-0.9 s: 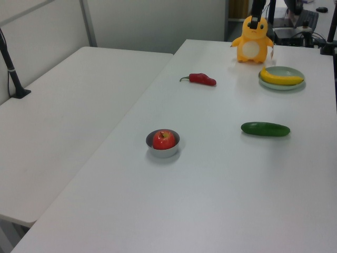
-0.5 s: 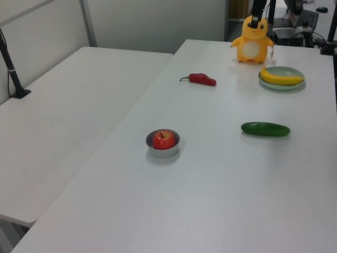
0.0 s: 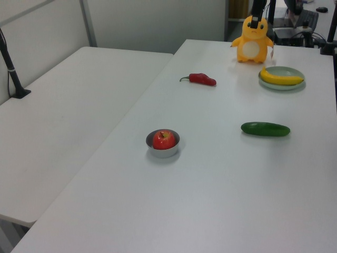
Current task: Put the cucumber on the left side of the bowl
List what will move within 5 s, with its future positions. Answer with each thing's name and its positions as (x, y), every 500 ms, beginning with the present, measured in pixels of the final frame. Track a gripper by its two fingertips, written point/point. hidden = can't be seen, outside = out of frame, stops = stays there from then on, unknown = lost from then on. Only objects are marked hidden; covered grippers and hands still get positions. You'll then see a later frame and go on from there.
green cucumber: (265, 129) (265, 129) (265, 129) (265, 129) (265, 129) (265, 129) (265, 129) (265, 129) (264, 127) (254, 118) (231, 110)
gripper: (258, 22)/(254, 28) (258, 22)/(254, 29) (257, 24)/(253, 31) (254, 28)/(254, 36) (264, 45)/(267, 52) (270, 66)/(274, 74) (269, 96)/(274, 106) (267, 113)/(273, 124) (267, 124)/(271, 131) (261, 118)/(263, 124) (236, 107)/(238, 113)

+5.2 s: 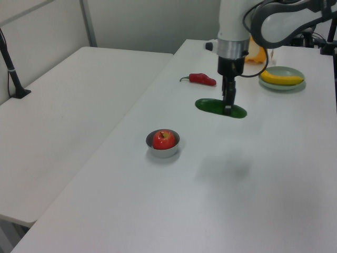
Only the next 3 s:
green cucumber: (221, 108) (182, 130) (165, 146) (158, 156) (158, 165) stops
gripper: (225, 107)/(226, 114) (188, 128)/(187, 135) (172, 146)/(170, 154) (162, 155)/(159, 162) (161, 146)/(157, 158) (162, 118)/(156, 130) (209, 65)/(203, 74)

